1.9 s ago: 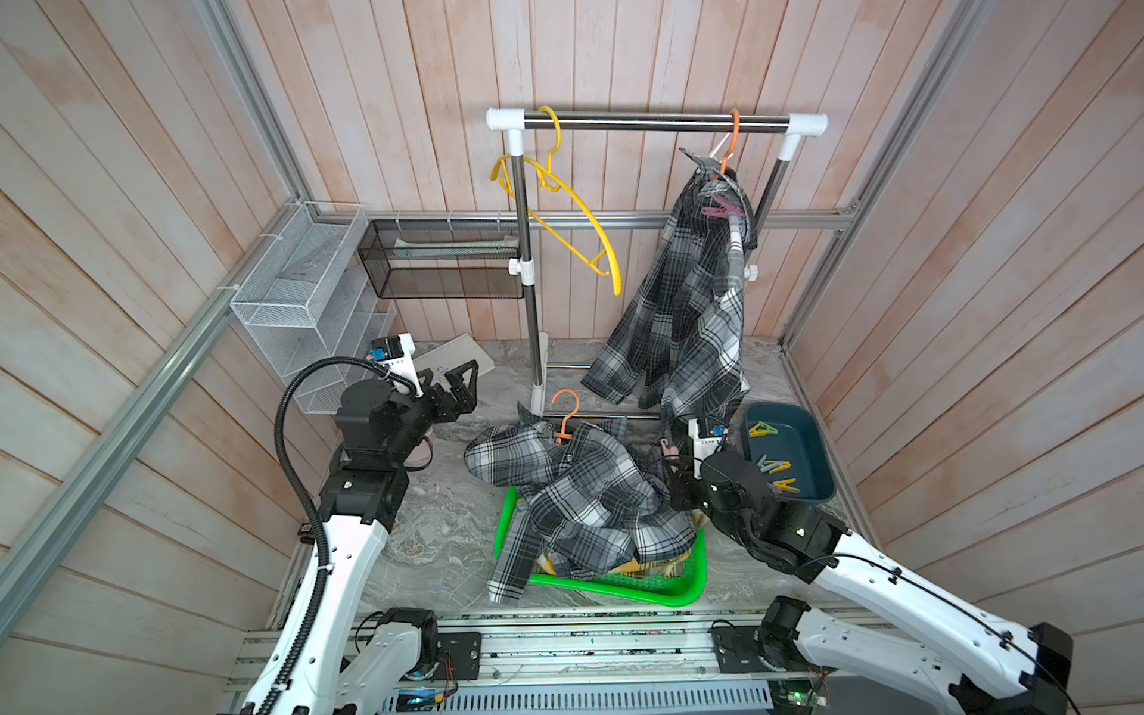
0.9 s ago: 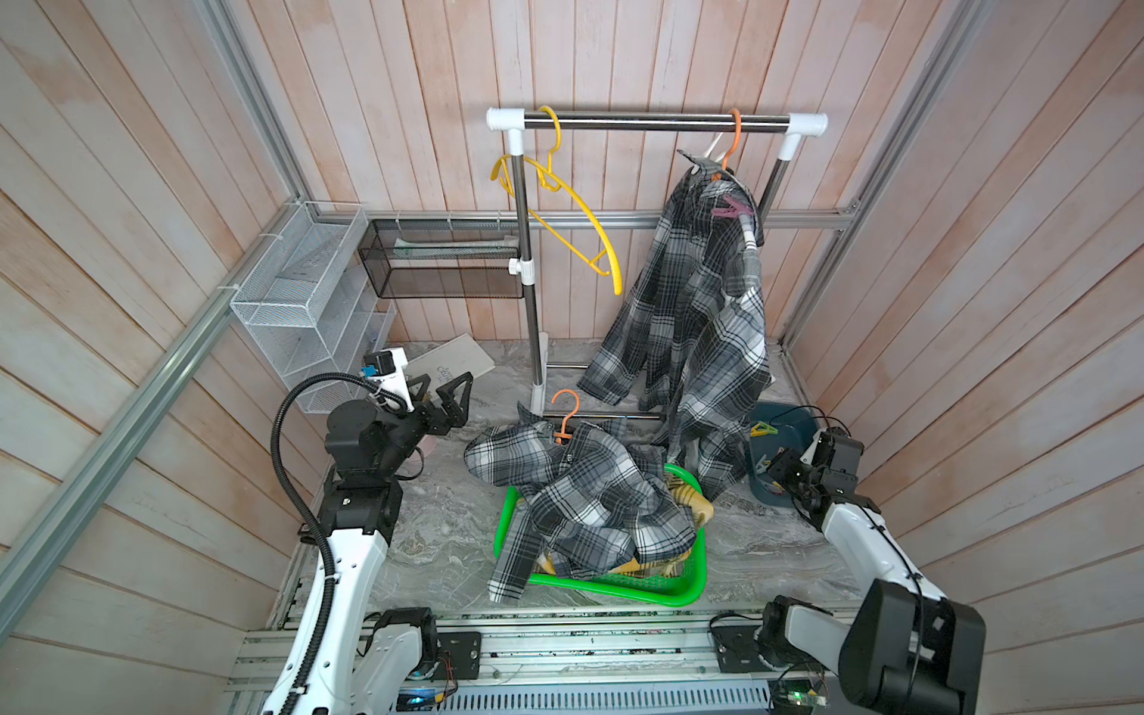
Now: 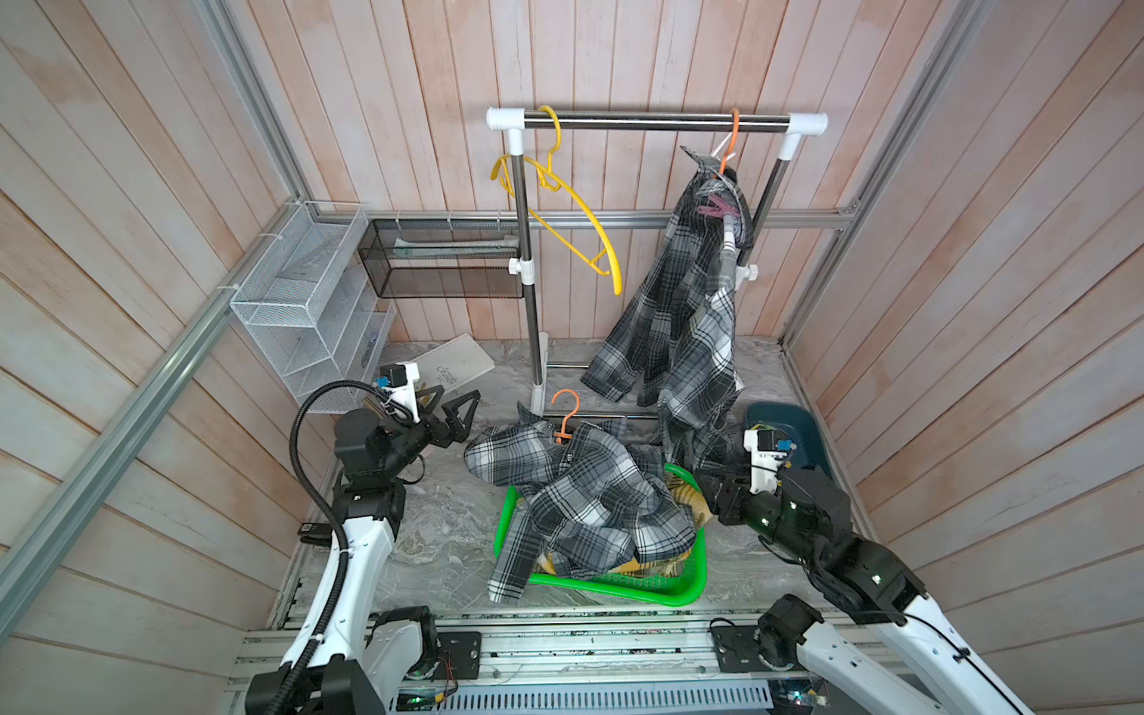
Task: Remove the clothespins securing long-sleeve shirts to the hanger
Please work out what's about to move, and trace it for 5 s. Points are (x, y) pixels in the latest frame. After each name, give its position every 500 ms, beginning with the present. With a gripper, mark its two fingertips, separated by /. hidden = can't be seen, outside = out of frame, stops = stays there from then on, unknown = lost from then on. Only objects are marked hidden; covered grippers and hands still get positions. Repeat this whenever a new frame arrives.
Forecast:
grey plaid shirt: (583, 499) (583, 499) (583, 499) (583, 499) (584, 497) (590, 487) (600, 473) (602, 471) (602, 468) (602, 465) (604, 456)
orange hanger: (561, 447) (561, 447) (561, 447) (561, 447) (563, 442) (572, 423) (589, 398) (592, 396) (593, 390) (594, 383) (620, 370)
robot's left gripper: (443, 387)/(478, 394) (439, 383)/(475, 391) (440, 384)/(474, 392) (441, 385)/(475, 392) (442, 384)/(475, 391) (451, 383)/(481, 392) (476, 393)/(502, 403) (492, 391)/(516, 401) (505, 399)/(506, 399) (479, 379)/(480, 379) (460, 386)/(461, 386)
robot's right gripper: (696, 472)/(710, 473) (613, 477)/(629, 469) (588, 405)/(603, 401) (573, 410)/(585, 407) (563, 400)/(564, 400) (581, 371)/(582, 370) (604, 348)/(605, 347) (610, 350)/(610, 349) (616, 345)/(617, 344) (624, 342)/(624, 341) (659, 340)/(660, 339)

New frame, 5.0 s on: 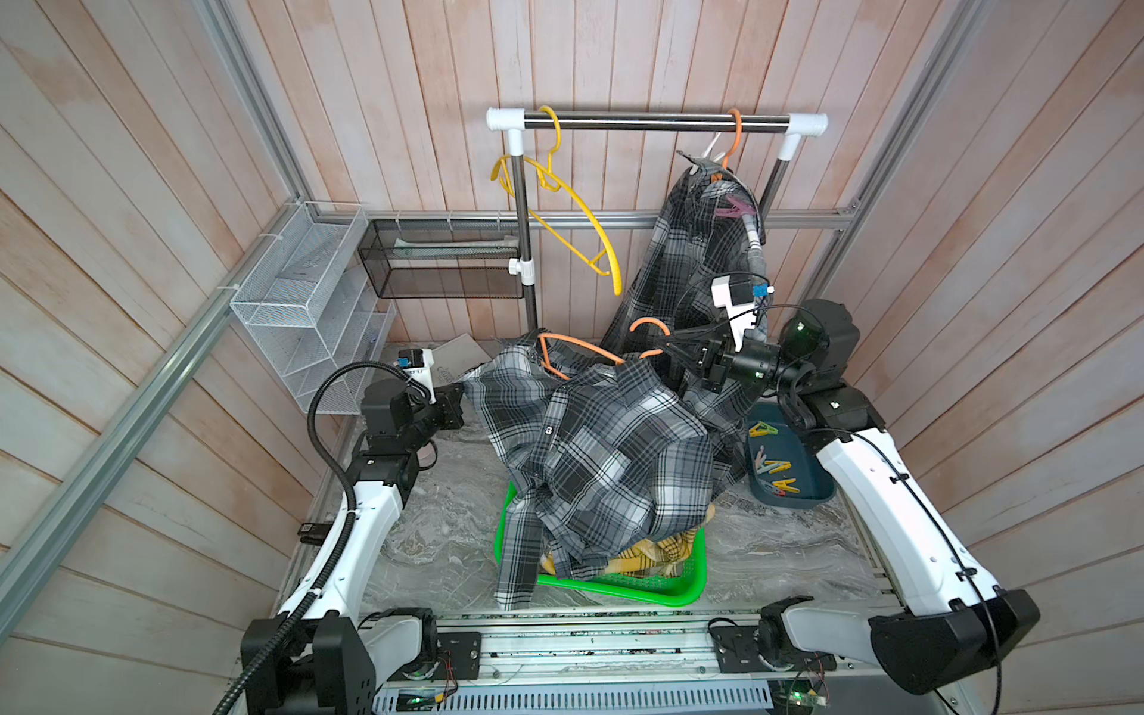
grey plaid shirt: (604, 456) (606, 456) (610, 454) (612, 453) (616, 460) (620, 471) (616, 482) (613, 489) (611, 490) (602, 497) (595, 495)
orange hanger: (620, 370) (624, 372) (630, 369) (631, 365) (629, 363) (611, 371) (589, 382) (573, 394) (565, 400) (547, 411) (507, 387)
robot's left gripper: (460, 386)/(461, 386) (460, 397)/(460, 397) (468, 406)/(469, 406) (468, 408)/(468, 408) (469, 415)/(470, 415) (551, 439)/(552, 439) (529, 403)/(561, 413) (544, 389)/(570, 383) (543, 386)/(565, 374) (550, 365)/(551, 364) (508, 345)/(510, 344)
robot's right gripper: (659, 340)/(659, 339) (676, 344)/(677, 342) (687, 341)/(687, 340) (696, 340)/(697, 339) (705, 343)/(705, 341) (663, 341)/(664, 340) (632, 358)/(632, 357) (609, 370)/(610, 369) (603, 379)/(603, 378) (588, 400)/(590, 393) (589, 442)/(596, 422)

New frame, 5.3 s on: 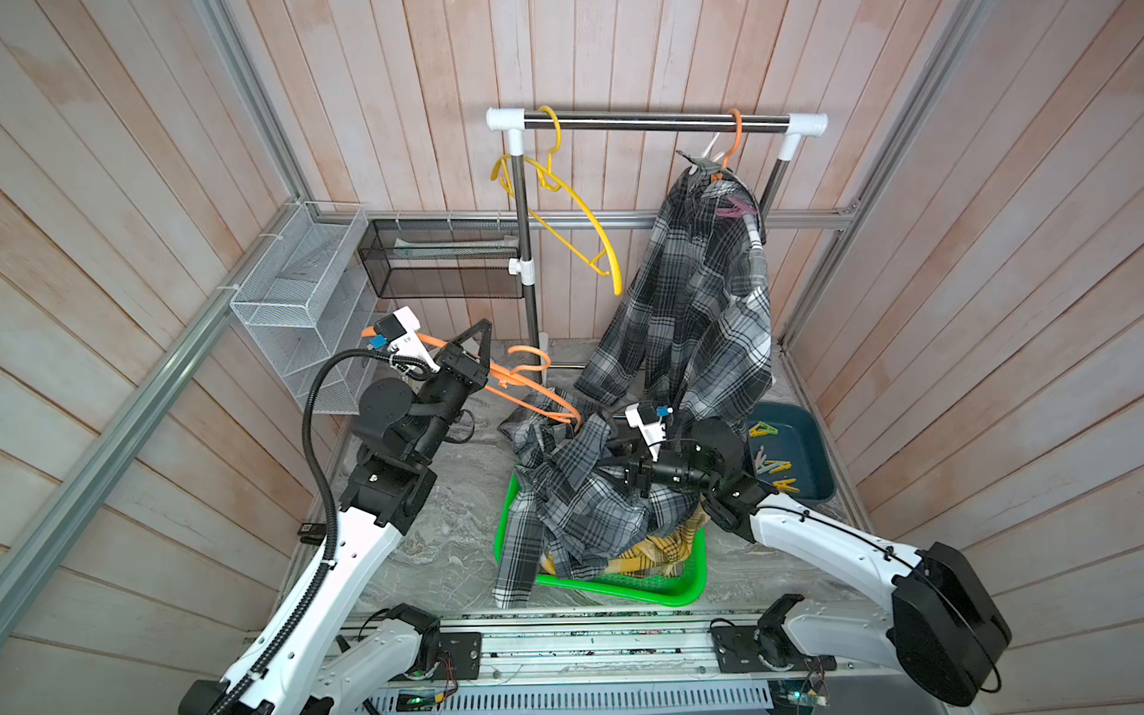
orange hanger: (483, 372) (471, 368) (463, 367) (460, 368) (461, 367) (459, 365) (463, 352) (528, 361) (581, 340) (618, 273) (642, 219)
robot's left gripper: (486, 323)/(487, 322) (452, 313)/(453, 312) (440, 313)/(440, 311) (440, 314)/(441, 313) (443, 317)/(443, 315) (440, 316)/(440, 314) (445, 323)/(445, 302) (408, 331)/(428, 324) (385, 343)/(421, 336) (390, 348)/(426, 340) (396, 353)/(433, 343)
robot's right gripper: (591, 465)/(599, 449) (606, 476)/(618, 464) (609, 434)/(619, 406) (582, 416)/(589, 389) (559, 414)/(564, 390) (542, 406)/(543, 397) (543, 394)/(544, 389) (582, 384)/(585, 380) (646, 386)/(651, 384) (674, 329)/(680, 329) (673, 269)/(679, 268)

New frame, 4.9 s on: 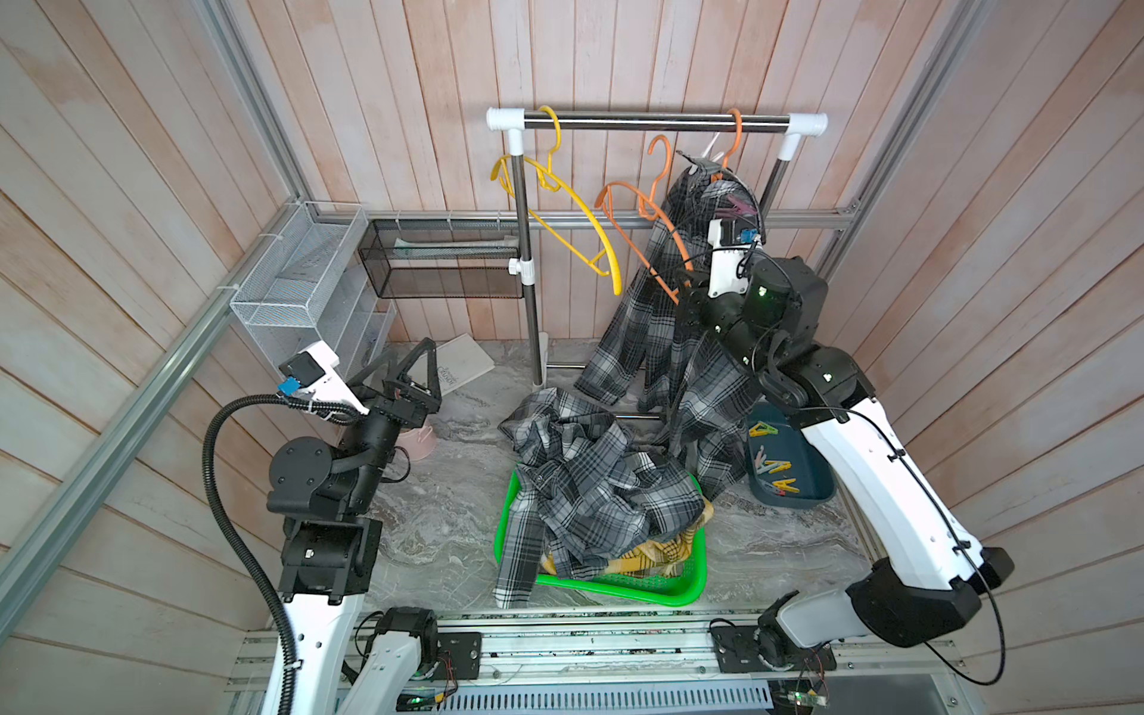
orange hanger: (647, 220) (626, 212) (616, 196) (600, 174) (587, 194) (592, 206) (581, 209) (574, 207) stops
robot's left gripper: (395, 351)/(432, 341) (397, 353)/(434, 343) (398, 354)/(434, 344) (401, 358)/(438, 347) (416, 369)/(450, 354) (471, 406)/(499, 386) (498, 444)/(524, 423) (531, 416)/(531, 416) (587, 436)/(587, 436) (596, 504)/(596, 504) (584, 498)/(585, 498)
robot's right gripper: (677, 273)/(683, 272) (662, 266)/(669, 264) (656, 250)/(663, 248) (629, 230)/(636, 228) (612, 256)/(619, 254) (628, 336)/(665, 321) (615, 379)/(648, 366) (612, 382)/(644, 369) (608, 431)/(636, 421) (620, 486)/(647, 484) (616, 479)/(642, 482)

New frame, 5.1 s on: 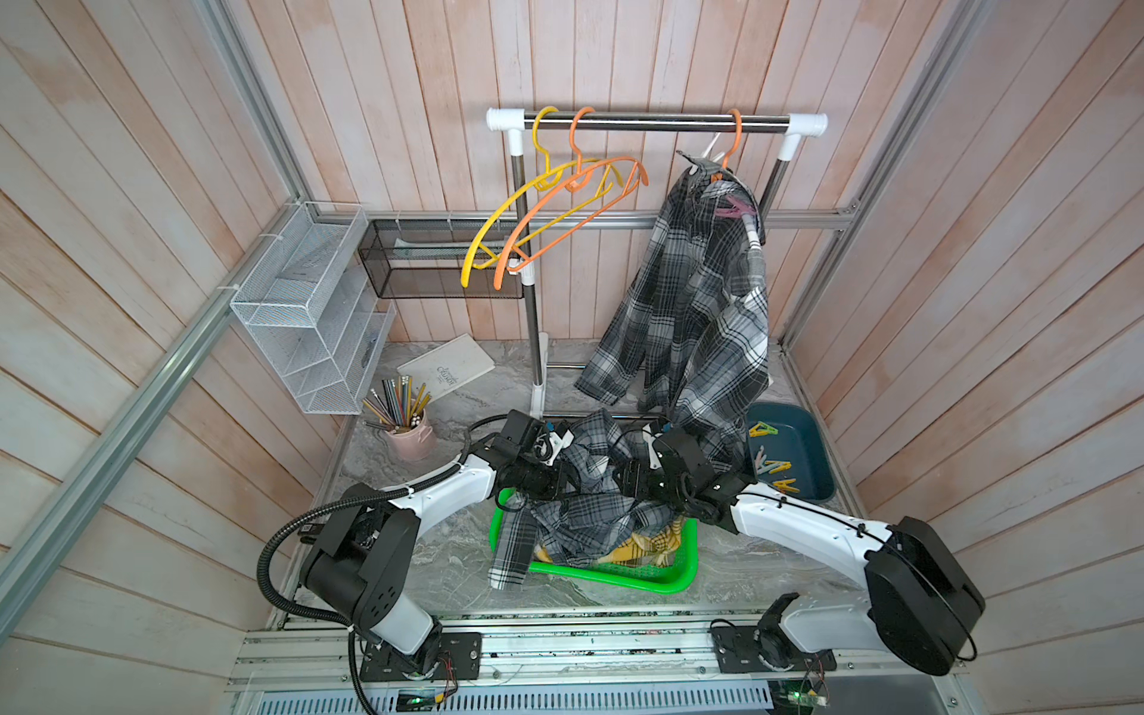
green plastic basket: (595, 522) (594, 499) stops
robot's left gripper: (579, 492)/(580, 492) (573, 479)/(573, 479) (562, 469)/(565, 469) (561, 469)/(564, 468) (551, 459)/(563, 455) (524, 438)/(547, 430) (508, 505)/(537, 498) (506, 514)/(532, 510) (509, 505)/(538, 503) (535, 501)/(536, 501) (535, 500)/(545, 500)
robot's right gripper: (615, 474)/(641, 477) (606, 445)/(632, 445) (610, 412)/(637, 408) (587, 414)/(602, 410) (594, 435)/(595, 434) (596, 461)/(603, 461) (594, 405)/(618, 404) (601, 401)/(627, 399) (604, 399)/(630, 397) (609, 402)/(635, 400) (612, 405)/(638, 404)

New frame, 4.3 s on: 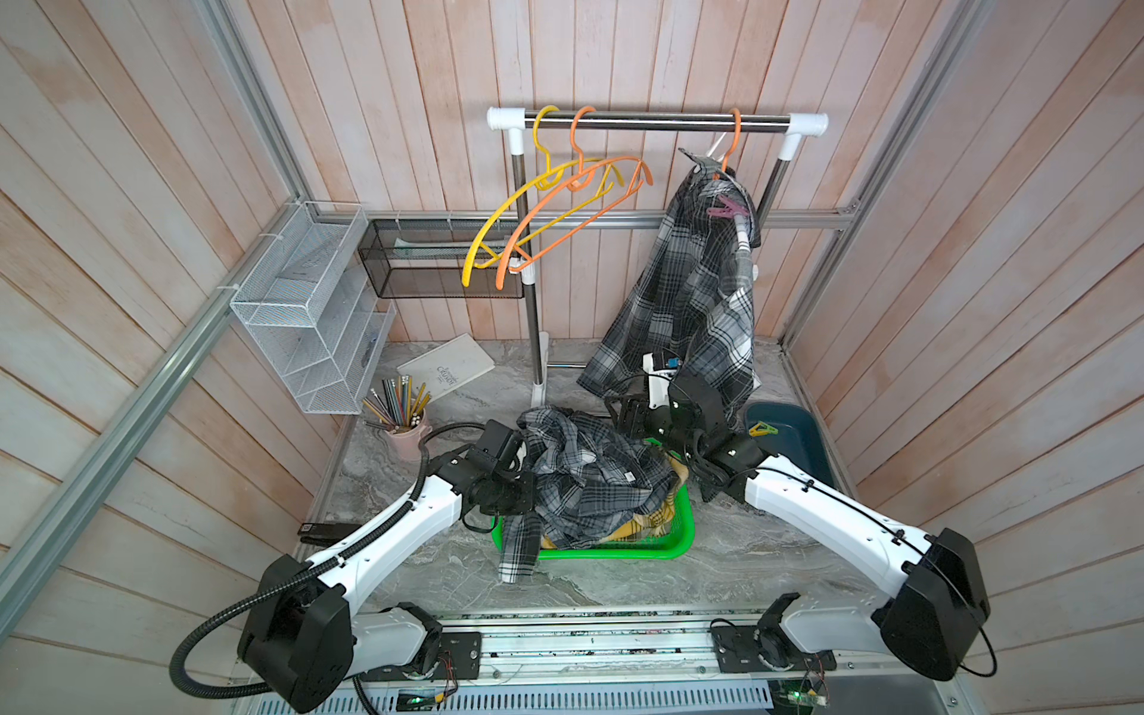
orange hanger: (724, 193) (724, 193) (724, 193) (724, 193) (724, 193) (724, 193) (724, 193) (727, 189) (719, 188) (718, 179) (717, 170)
robot's left gripper: (532, 502)/(533, 502) (539, 499)/(540, 499) (522, 473)/(563, 473) (499, 410)/(540, 417) (497, 393)/(538, 402) (501, 391)/(541, 401) stops
robot's right gripper: (607, 399)/(633, 397) (611, 404)/(637, 403) (619, 398)/(646, 396) (603, 285)/(643, 274) (660, 209)/(717, 199) (755, 214)/(809, 215) (718, 252)/(760, 252) (735, 249)/(742, 248) (733, 241)/(740, 241) stops

